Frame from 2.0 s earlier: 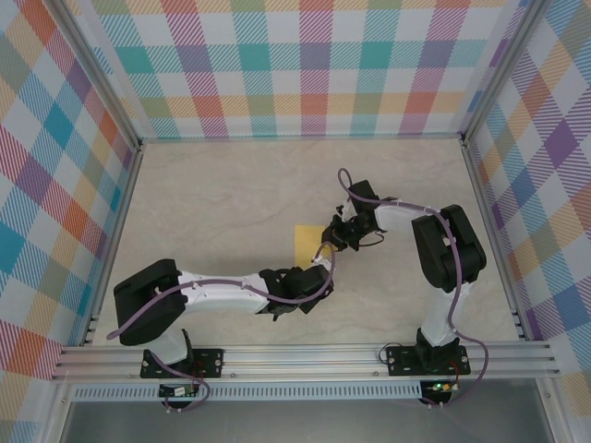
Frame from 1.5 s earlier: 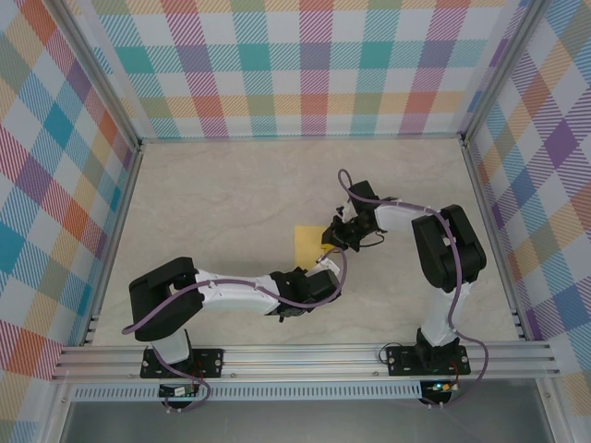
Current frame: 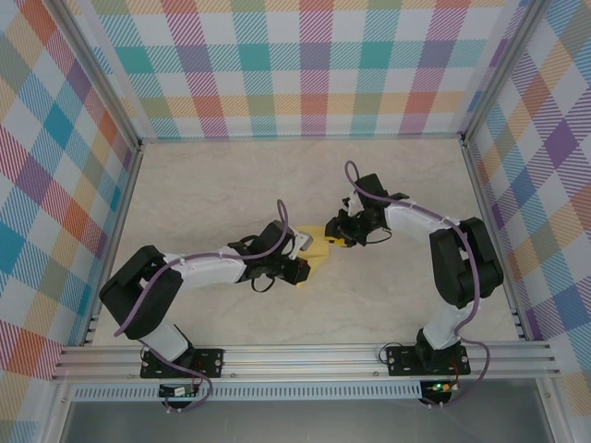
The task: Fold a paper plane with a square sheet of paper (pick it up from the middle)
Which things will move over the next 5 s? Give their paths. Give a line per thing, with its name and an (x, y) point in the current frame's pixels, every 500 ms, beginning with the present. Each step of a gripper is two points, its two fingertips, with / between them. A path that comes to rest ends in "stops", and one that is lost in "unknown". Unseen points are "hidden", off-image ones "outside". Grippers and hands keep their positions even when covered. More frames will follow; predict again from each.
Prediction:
robot's right gripper: (325, 237)/(330, 241) (314, 235)/(318, 237) (317, 241)/(320, 243) stops

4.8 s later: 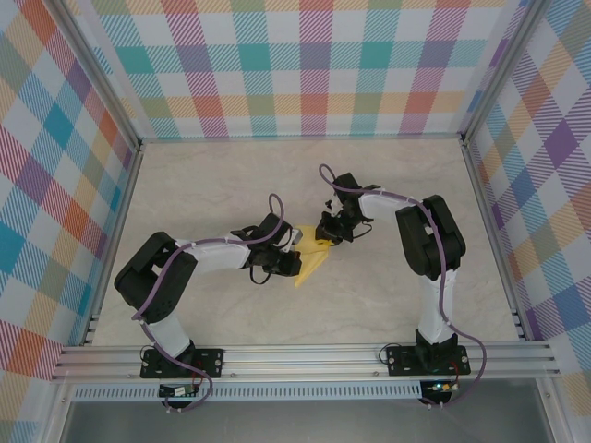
robot's right gripper: (318, 242)/(320, 243) (316, 239)/(321, 241) (328, 231)/(332, 232) (314, 269)/(314, 269) (324, 219)/(325, 219) (323, 231)/(323, 231) (323, 231)/(323, 231) (324, 227)/(325, 228) (329, 249)/(330, 250) (306, 272)/(306, 272) (303, 275)/(303, 275)

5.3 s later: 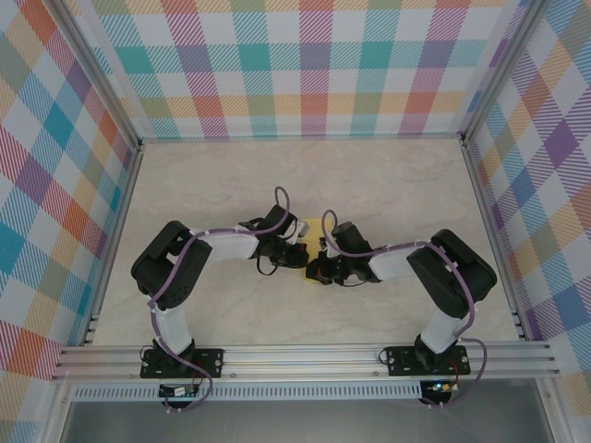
robot's right gripper: (304, 277)/(304, 277) (305, 277)/(305, 277) (312, 266)/(312, 266) (312, 266)/(312, 266) (319, 252)/(319, 252) (321, 255)/(321, 255) (326, 240)/(326, 240) (329, 247)/(329, 247) (330, 238)/(331, 238) (333, 244)/(333, 244) (329, 239)/(330, 240)

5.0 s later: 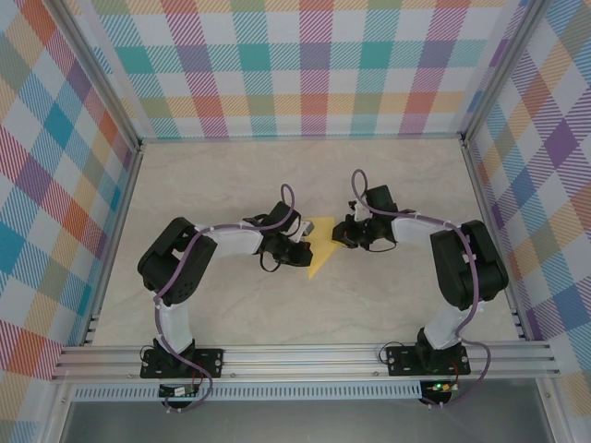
robot's left gripper: (310, 263)/(310, 263) (308, 263)/(311, 263) (294, 255)/(302, 254) (321, 261)/(324, 261) (316, 269)/(318, 268) (302, 275)/(305, 274) (318, 269)/(322, 268) (304, 281)/(307, 281) (318, 259)/(321, 258) (316, 262)/(317, 262) (315, 262)/(316, 262)
robot's right gripper: (330, 239)/(331, 240) (324, 249)/(324, 250) stops

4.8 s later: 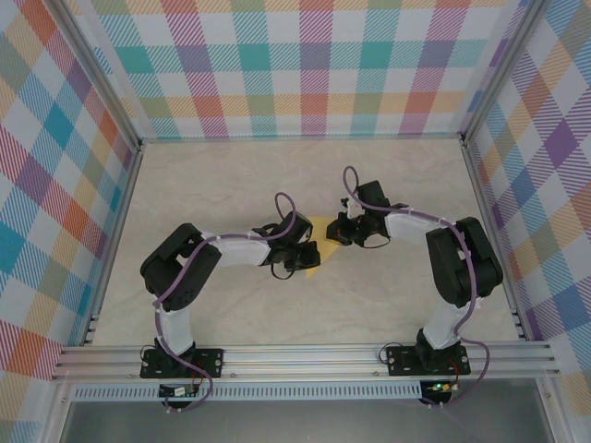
robot's left gripper: (315, 262)/(316, 262) (316, 262)/(316, 262) (316, 262)/(316, 262) (315, 263)/(315, 263) (313, 265)/(314, 265) (311, 267)/(313, 267) (310, 266)/(314, 266) (310, 274)/(313, 273) (289, 283)/(293, 282) (308, 246)/(313, 245) (309, 250)/(312, 249)
robot's right gripper: (325, 238)/(325, 238) (323, 253)/(323, 253) (338, 242)/(338, 243) (328, 240)/(328, 240) (331, 247)/(331, 247) (320, 248)/(320, 248) (320, 254)/(320, 254) (320, 254)/(320, 254) (320, 253)/(321, 253) (336, 235)/(343, 239) (338, 243)/(346, 249)

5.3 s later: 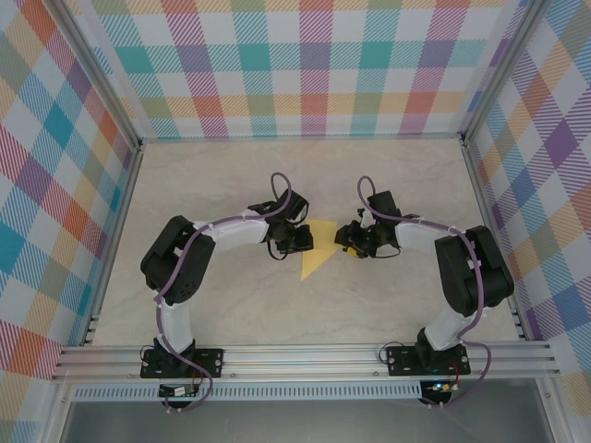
yellow folded paper: (318, 244) (318, 244) (318, 244) (317, 244) (317, 243) (317, 243) (314, 240) (312, 238) (311, 239) (313, 253) (315, 261)
robot's left gripper: (306, 247)/(309, 247) (307, 238)/(311, 237) (304, 254)/(306, 253) (303, 254)/(305, 254) (303, 254)/(306, 254) (295, 249)/(303, 248) (285, 253)/(296, 251) (272, 243)/(286, 241) (260, 238)/(277, 235) (259, 238)/(276, 235) (262, 253)/(279, 251)
robot's right gripper: (335, 243)/(343, 249) (334, 243)/(342, 249) (332, 242)/(341, 249) (329, 241)/(337, 248) (323, 235)/(331, 241) (320, 232)/(324, 235) (322, 237)/(322, 237) (318, 222)/(318, 222) (311, 219)/(311, 219) (322, 225)/(323, 225) (310, 239)/(315, 242)

